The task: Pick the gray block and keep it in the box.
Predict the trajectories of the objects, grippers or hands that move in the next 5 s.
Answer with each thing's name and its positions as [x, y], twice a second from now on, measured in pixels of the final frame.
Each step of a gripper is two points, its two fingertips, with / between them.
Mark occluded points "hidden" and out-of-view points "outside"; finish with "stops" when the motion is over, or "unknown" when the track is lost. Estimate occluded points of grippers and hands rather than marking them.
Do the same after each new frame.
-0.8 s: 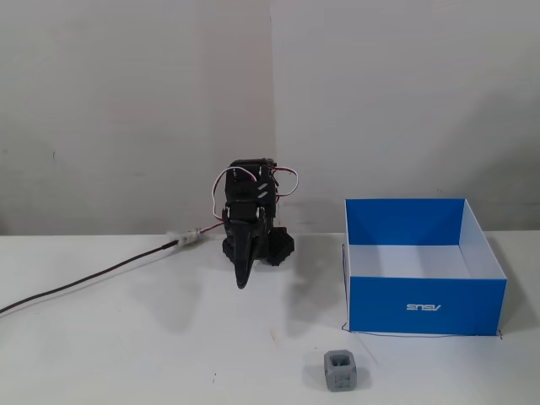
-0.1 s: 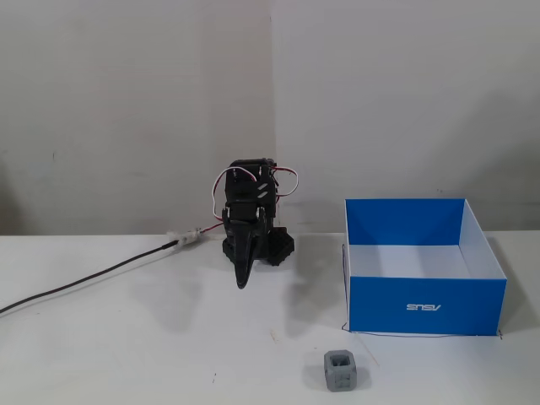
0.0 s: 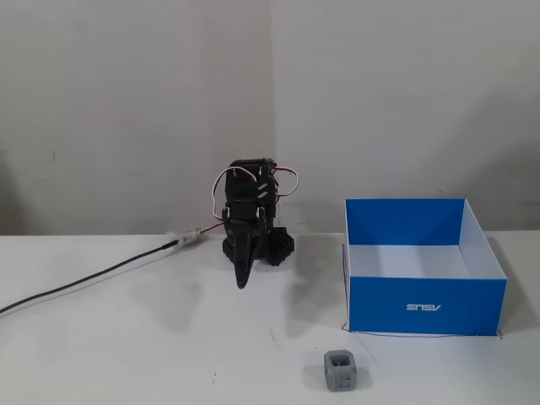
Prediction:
gray block: [340, 370] [340, 370] [340, 370] [340, 370] [340, 370] [337, 346] [332, 305] [332, 255] [362, 199] [414, 239] [433, 243]
gripper: [243, 288]/[243, 288] [250, 289]/[250, 289] [265, 262]/[265, 262] [299, 271]/[299, 270] [320, 316]/[330, 331] [332, 350]/[346, 376] [318, 365]/[323, 380] [323, 278]/[330, 284] [364, 207]/[375, 199] [385, 238]/[407, 227] [294, 249]/[294, 249]

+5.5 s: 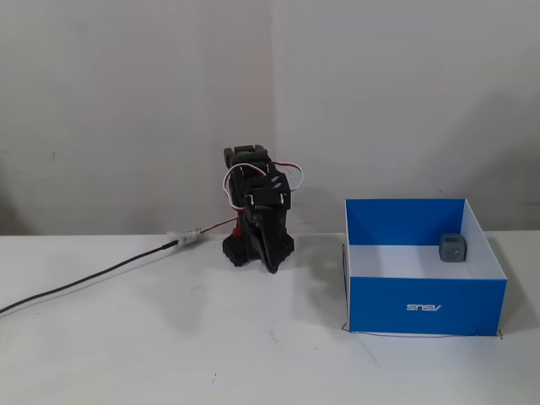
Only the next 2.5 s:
gripper: [277, 272]/[277, 272] [253, 286]/[253, 286] [239, 288]/[239, 288] stops

